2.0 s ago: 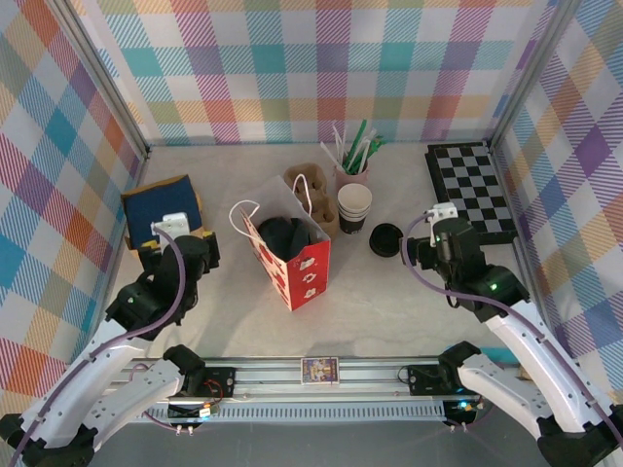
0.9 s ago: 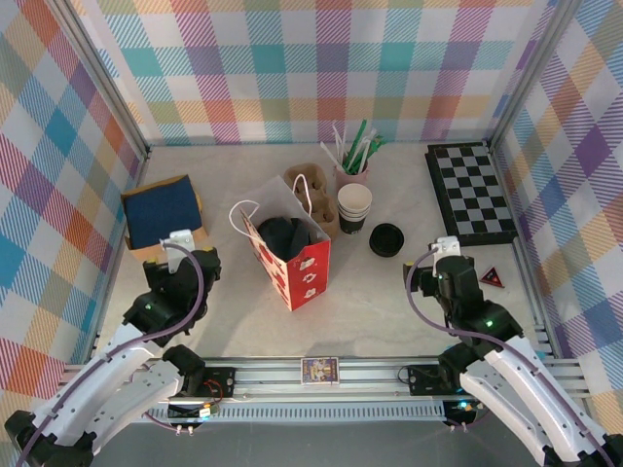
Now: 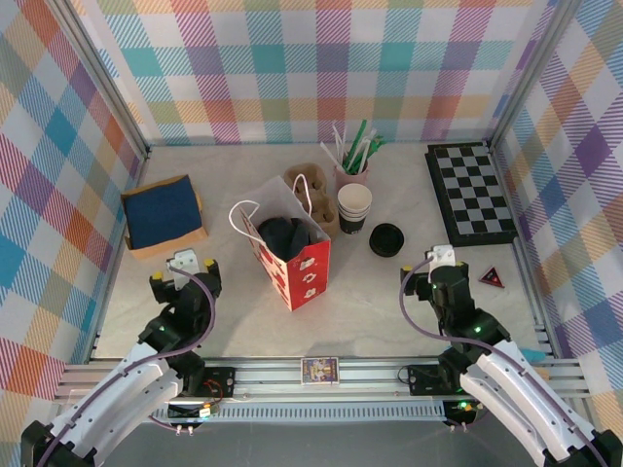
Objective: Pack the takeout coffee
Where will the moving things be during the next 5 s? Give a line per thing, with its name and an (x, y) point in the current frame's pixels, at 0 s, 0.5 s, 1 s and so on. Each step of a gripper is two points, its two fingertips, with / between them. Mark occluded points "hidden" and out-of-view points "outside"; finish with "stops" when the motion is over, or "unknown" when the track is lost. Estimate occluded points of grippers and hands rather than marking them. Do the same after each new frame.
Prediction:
robot's left gripper: (163, 272)/(202, 262) (165, 272)/(203, 262) (167, 268)/(205, 259) (166, 264)/(203, 254) (167, 260)/(204, 251) (172, 254)/(207, 246) (176, 241)/(210, 233) (171, 237)/(205, 227) (159, 241)/(193, 228) (164, 243)/(198, 231) (175, 242)/(208, 231)
robot's right gripper: (410, 268)/(447, 264) (409, 270)/(446, 266) (413, 265)/(450, 263) (415, 260)/(451, 259) (415, 256)/(451, 255) (417, 247)/(452, 248) (417, 237)/(452, 238) (418, 228)/(452, 230) (420, 223)/(453, 227) stops

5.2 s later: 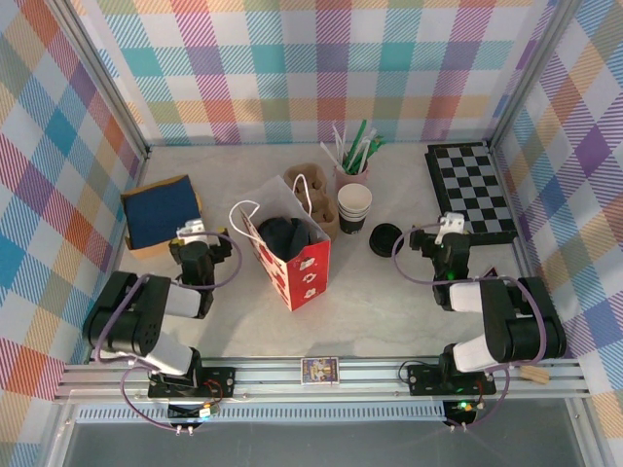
robot's left gripper: (185, 237)/(218, 230) (200, 235)/(234, 234) (203, 232)/(237, 233) (195, 228)/(228, 225) (189, 231)/(222, 225) (189, 231)/(222, 225) (196, 229)/(229, 226) stops
robot's right gripper: (421, 226)/(455, 230) (400, 233)/(434, 227) (414, 220)/(447, 220) (416, 223)/(449, 226) (418, 224)/(451, 227) (418, 224)/(451, 227) (410, 224)/(441, 224) stops

